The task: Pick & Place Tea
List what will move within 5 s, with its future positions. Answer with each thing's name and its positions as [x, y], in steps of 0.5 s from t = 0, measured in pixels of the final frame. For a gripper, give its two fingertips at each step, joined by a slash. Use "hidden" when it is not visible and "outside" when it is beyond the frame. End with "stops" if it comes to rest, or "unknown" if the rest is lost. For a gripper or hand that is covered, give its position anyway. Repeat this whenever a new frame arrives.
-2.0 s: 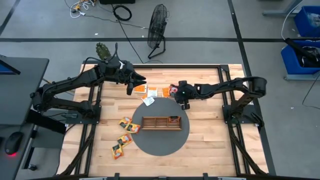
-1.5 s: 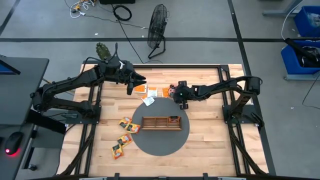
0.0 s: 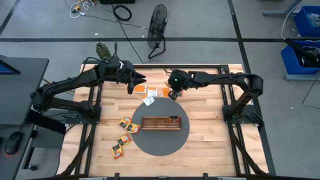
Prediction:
red tea packet: [170, 87] [164, 76] [157, 64] [155, 61] [153, 60] [151, 62] [148, 63] [149, 69] [151, 77] [155, 82] [160, 83]
robot's left gripper: [145, 77]/[146, 80] [145, 74]/[146, 78] [145, 66]/[147, 71] [145, 60]/[148, 69] [148, 60]/[152, 69] [148, 61]/[150, 64] [148, 62]/[149, 63] [152, 76]/[152, 77] [153, 84]/[153, 84] stops
robot's right gripper: [171, 87]/[171, 87] [165, 76]/[165, 76] [159, 65]/[159, 65] [159, 60]/[159, 60] [156, 60]/[156, 60] [155, 62]/[155, 62] [154, 64]/[154, 64] [163, 70]/[163, 67] [161, 78]/[162, 72] [158, 83]/[158, 78] [158, 80]/[158, 80]

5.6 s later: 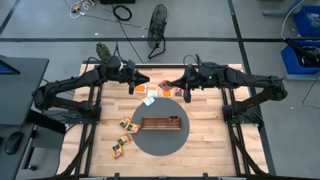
red tea packet: [166, 85] [171, 100] [174, 113] [174, 118] hidden [174, 120] stops
robot's left gripper: [149, 79]/[149, 80] [140, 70]/[140, 71] [133, 69]/[134, 70] stops
robot's right gripper: [171, 84]/[171, 84] [175, 99]/[175, 99] [176, 115]/[176, 115] [174, 119]/[174, 119] [174, 120]/[174, 120] [175, 119]/[175, 119] [174, 119]/[174, 118] [173, 119]/[174, 116] [174, 103]/[176, 101] [181, 95]/[183, 95] [187, 97]/[188, 99]

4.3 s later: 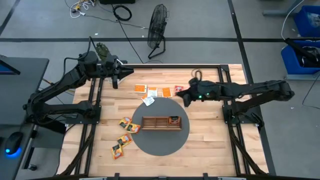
red tea packet: [178, 91] [178, 91] [178, 91] [178, 91] [178, 91] [178, 89] [177, 88] [179, 88] [182, 87] [182, 90] [174, 104]
robot's right gripper: [177, 94]/[178, 93] [186, 96]/[188, 97] [185, 98]/[186, 100] [181, 92]/[184, 97] [180, 91]/[183, 95] [185, 91]/[185, 91] [182, 88]/[182, 88] [186, 86]/[186, 86] [187, 88]/[187, 88] [187, 84]/[187, 84] [178, 101]/[178, 101]

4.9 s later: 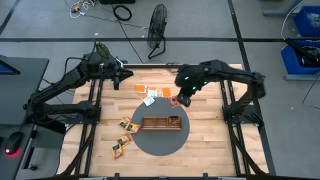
red tea packet: [174, 102] [173, 112] [173, 118] [173, 119] [173, 120] [172, 120] [172, 120] [172, 120] [172, 120] hidden [173, 120]
robot's right gripper: [178, 97]/[178, 97] [176, 111]/[176, 111] [174, 115]/[174, 115] [179, 115]/[179, 115] [175, 117]/[175, 117] [172, 117]/[172, 117] [173, 118]/[173, 118] [173, 120]/[173, 120] [171, 122]/[171, 117] [164, 125]/[163, 120] [175, 124]/[175, 119]

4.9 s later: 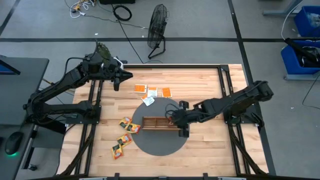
red tea packet: [174, 120] [173, 120] [173, 121] [173, 121] [174, 121] [174, 121] [173, 121] [172, 120] [169, 114] [166, 106] [165, 106]
robot's left gripper: [132, 75]/[133, 76] [133, 75]/[133, 76] [132, 74]/[133, 75] [132, 74]/[133, 75] [132, 74]/[133, 75] [132, 74]/[133, 75] [132, 74]/[133, 76] [133, 76]/[133, 77] [144, 88]/[144, 90] [154, 99]/[153, 106] [158, 107]/[157, 113]
robot's right gripper: [174, 124]/[174, 119] [176, 121]/[176, 117] [175, 121]/[175, 118] [176, 120]/[176, 119] [180, 118]/[180, 118] [179, 119]/[179, 119] [178, 119]/[178, 119] [179, 116]/[179, 116] [171, 108]/[171, 108] [170, 105]/[170, 105] [170, 105]/[170, 105]

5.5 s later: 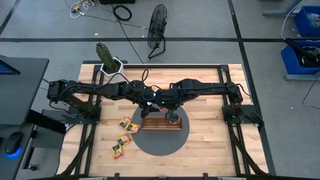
red tea packet: [164, 106] [164, 105] [166, 98] [166, 94] [166, 93] [166, 94] [168, 101] [169, 111] [171, 120] hidden hidden
robot's left gripper: [159, 104]/[159, 111] [159, 108]/[159, 108] [163, 100]/[163, 101] [164, 96]/[164, 96] [164, 96]/[164, 96] [164, 96]/[164, 96] [156, 90]/[156, 92] [145, 82]/[145, 84] [136, 77]/[136, 80] stops
robot's right gripper: [168, 106]/[168, 106] [166, 104]/[166, 104] [169, 97]/[169, 94] [172, 92]/[174, 86] [168, 95]/[170, 89] [169, 92]/[170, 92] [176, 93]/[176, 93] [174, 106]/[174, 106] [174, 119]/[174, 119] [177, 123]/[177, 123] [176, 120]/[176, 120]

